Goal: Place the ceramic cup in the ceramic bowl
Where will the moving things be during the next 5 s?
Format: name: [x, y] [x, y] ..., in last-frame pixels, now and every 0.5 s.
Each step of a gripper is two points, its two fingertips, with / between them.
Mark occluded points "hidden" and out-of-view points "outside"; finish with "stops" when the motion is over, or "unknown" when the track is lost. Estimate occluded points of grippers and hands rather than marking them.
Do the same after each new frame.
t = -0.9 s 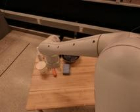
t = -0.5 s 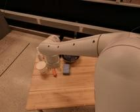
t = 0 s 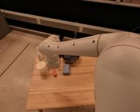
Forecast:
white ceramic cup: [42, 67] [42, 67] [42, 67] [42, 67] [42, 67] [42, 67] [42, 67] [42, 67] [42, 67] [42, 67] [44, 60]
robot's right gripper: [48, 74]/[62, 72] [48, 74]/[62, 72] [48, 74]/[62, 72] [46, 68]/[60, 66] [43, 63]/[56, 59] [45, 63]/[58, 59] [44, 64]/[56, 61] [41, 65]/[52, 62] [42, 67]/[51, 64] [46, 67]/[47, 66] [48, 57]/[49, 57]

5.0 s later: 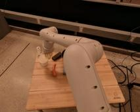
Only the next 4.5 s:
white ceramic cup: [44, 60] [51, 51] [52, 50] [67, 46] [70, 46] [68, 49] [69, 52] [70, 53] [70, 54] [70, 54]
robot's right gripper: [48, 57]/[49, 57] [55, 50]/[56, 50] [58, 49]/[59, 49] [72, 46]/[73, 46] [74, 46]/[75, 46] [71, 49]/[71, 49] [73, 52]/[74, 52] [70, 53]/[76, 54] [67, 52]/[79, 54] [67, 52]/[79, 54]

